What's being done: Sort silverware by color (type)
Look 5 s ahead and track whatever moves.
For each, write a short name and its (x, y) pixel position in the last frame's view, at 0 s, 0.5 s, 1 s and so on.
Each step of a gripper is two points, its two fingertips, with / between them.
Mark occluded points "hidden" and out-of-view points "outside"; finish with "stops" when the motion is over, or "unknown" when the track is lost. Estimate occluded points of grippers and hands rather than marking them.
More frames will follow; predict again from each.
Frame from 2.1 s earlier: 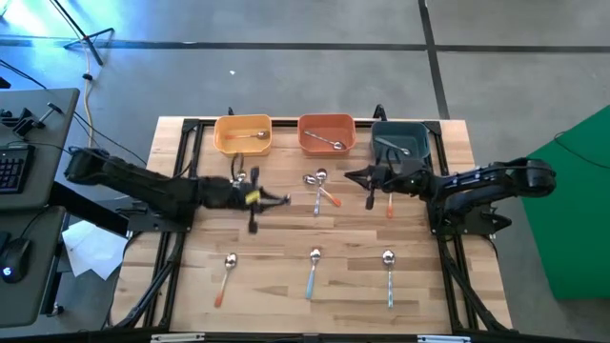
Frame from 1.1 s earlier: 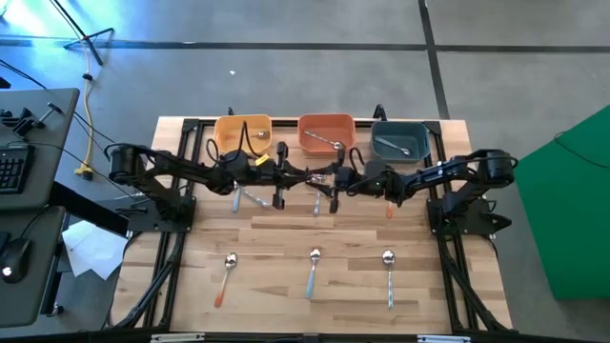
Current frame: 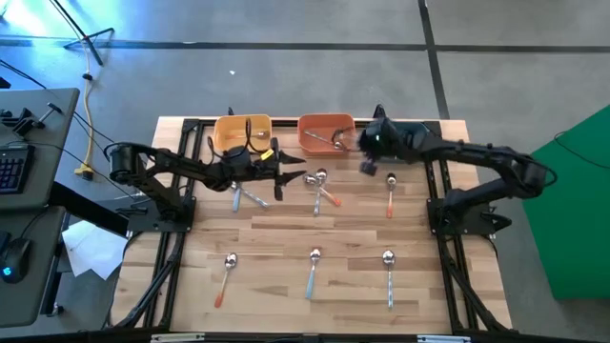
blue-handled spoon: (351, 145) (386, 139) (388, 141) (390, 143) (392, 144) (394, 145) hidden hidden hidden (395, 146) (395, 146)
robot's left gripper: (306, 162)/(307, 171) (295, 137)/(298, 145) (285, 119)/(288, 126) (285, 120)/(288, 127) (285, 123)/(289, 130) (283, 139)/(284, 143) (272, 157)/(272, 157) (254, 175)/(254, 176) (251, 186)/(249, 194) (257, 190)/(255, 197) (258, 192)/(256, 197)
robot's right gripper: (361, 146)/(362, 143) (397, 142)/(398, 140) (403, 146)/(404, 145) (404, 148)/(405, 146) (408, 142)/(411, 137) (378, 142)/(378, 142) (350, 144)/(350, 144) (344, 146)/(344, 146) (338, 163)/(338, 163) (337, 171)/(337, 171) (337, 172)/(337, 172)

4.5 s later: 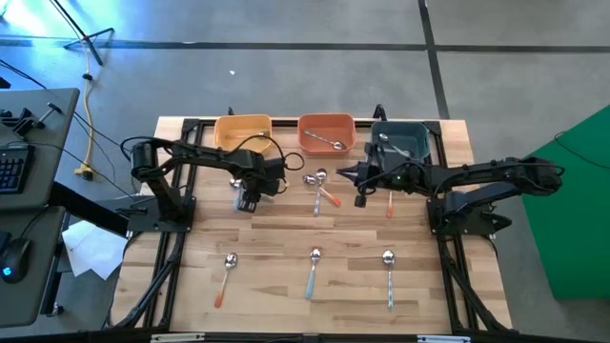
grey-handled spoon: (251, 191) (255, 186) (259, 181) hidden (322, 140) (323, 142) stops
robot's left gripper: (257, 190)/(255, 197) (258, 192)/(256, 197) (270, 175)/(270, 176) (303, 146)/(303, 146) (324, 139)/(324, 139) (325, 136)/(325, 137) (324, 132)/(324, 134) (325, 124)/(325, 126) (307, 130)/(307, 130) (280, 151)/(280, 151) (271, 159)/(271, 159)
robot's right gripper: (337, 171)/(337, 171) (337, 172)/(337, 172) (337, 172)/(337, 172) (337, 171)/(337, 171) (339, 170)/(339, 170) (348, 165)/(348, 165) (348, 165)/(348, 165) (350, 167)/(350, 167) (351, 172)/(351, 172) (334, 189)/(337, 182) (327, 195)/(332, 187)

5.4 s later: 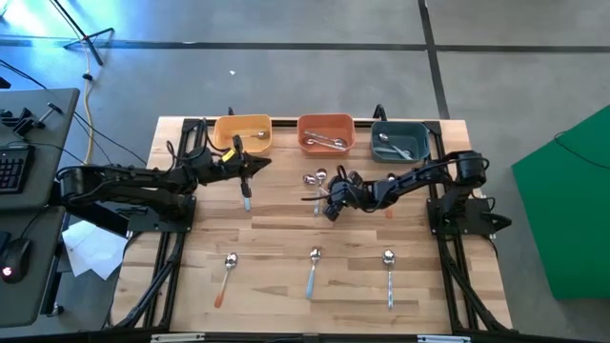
orange-handled spoon: (321, 190) (321, 190) (318, 181) (312, 167) (305, 154) (305, 156) (304, 155) hidden hidden hidden hidden
robot's left gripper: (271, 160)/(271, 160) (273, 163)/(273, 163) (273, 163)/(273, 163) (276, 167)/(276, 170) (296, 158)/(297, 168) (310, 149)/(311, 157) (309, 147)/(309, 148) (303, 141)/(303, 141) (248, 124)/(248, 124) (246, 132)/(246, 132) (244, 133)/(245, 135)
robot's right gripper: (325, 196)/(330, 190) (329, 192)/(330, 191) (325, 190)/(326, 189) (318, 170)/(318, 169) (312, 160)/(313, 159) (313, 161)/(313, 160) (313, 160)/(313, 159) (312, 162)/(317, 155) stops

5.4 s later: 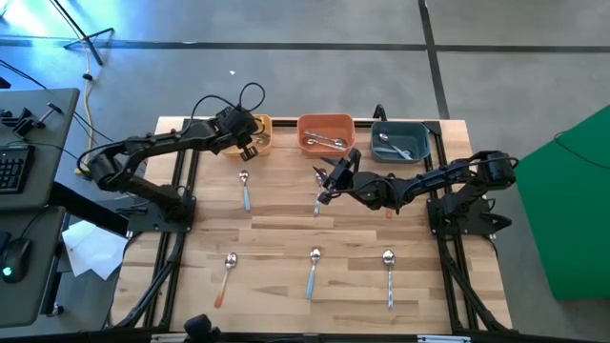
grey-handled spoon: (389, 277) (389, 277) (389, 277) (389, 277) (389, 277) (386, 276) (372, 254) (335, 191) (323, 138) stops
robot's left gripper: (245, 129)/(247, 133) (259, 131)/(259, 132) (271, 156)/(271, 157) (273, 164)/(273, 165) (272, 166)/(272, 167) (270, 170)/(270, 171) (267, 173)/(267, 174) (269, 178)/(269, 179) stops
robot's right gripper: (314, 167)/(320, 159) (330, 168)/(333, 164) (356, 206)/(357, 205) (376, 254)/(380, 251) (389, 272)/(397, 269) (382, 270)/(390, 268) (378, 256)/(379, 256) (335, 183)/(335, 183) (315, 132)/(315, 132) (318, 136)/(318, 135) (309, 134)/(310, 128)

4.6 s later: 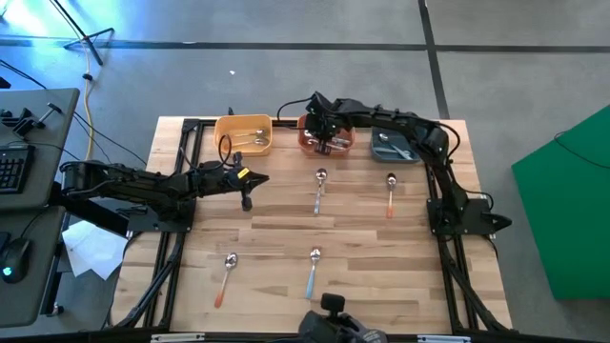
blue-handled spoon: (313, 272) (313, 272) (313, 272) (313, 272) (313, 272) (313, 272) (313, 272) (313, 268) (315, 250) (329, 224) hidden
robot's right gripper: (319, 137)/(319, 136) (309, 135)/(310, 129) (306, 146)/(306, 146) (312, 189)/(312, 188) (314, 236)/(312, 228) (314, 263)/(311, 255) (314, 269)/(310, 262) (318, 262)/(316, 255) (321, 253)/(320, 249) (334, 234)/(334, 234) (382, 175)/(382, 175)

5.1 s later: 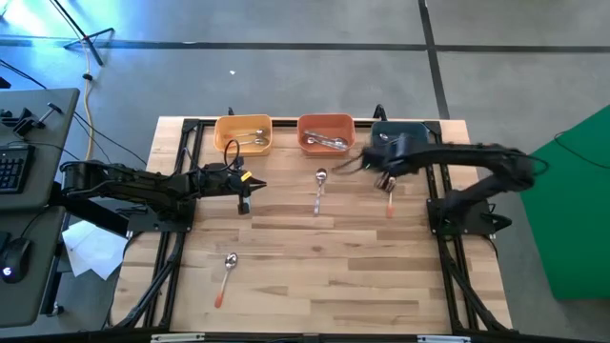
orange-handled spoon: (226, 279) (226, 279) (226, 279) (226, 279) (226, 279) (226, 279) (226, 279) (226, 279) (229, 266) (245, 195) (243, 141)
robot's left gripper: (267, 184)/(267, 185) (267, 184)/(267, 185) (265, 187)/(265, 188) (267, 199)/(267, 200) (253, 225)/(253, 226) (231, 244)/(231, 245) (231, 269)/(239, 275) (221, 265)/(231, 270) (233, 259)/(233, 259) (246, 195)/(247, 195) (247, 145)/(247, 145)
robot's right gripper: (391, 164)/(391, 164) (399, 148)/(399, 148) (400, 148)/(401, 147) (375, 132)/(375, 131) (345, 138)/(345, 138) (346, 136)/(346, 136) (346, 136)/(346, 136) (346, 136)/(346, 136) (346, 141)/(346, 141) (344, 147)/(344, 147) (344, 148)/(344, 148)

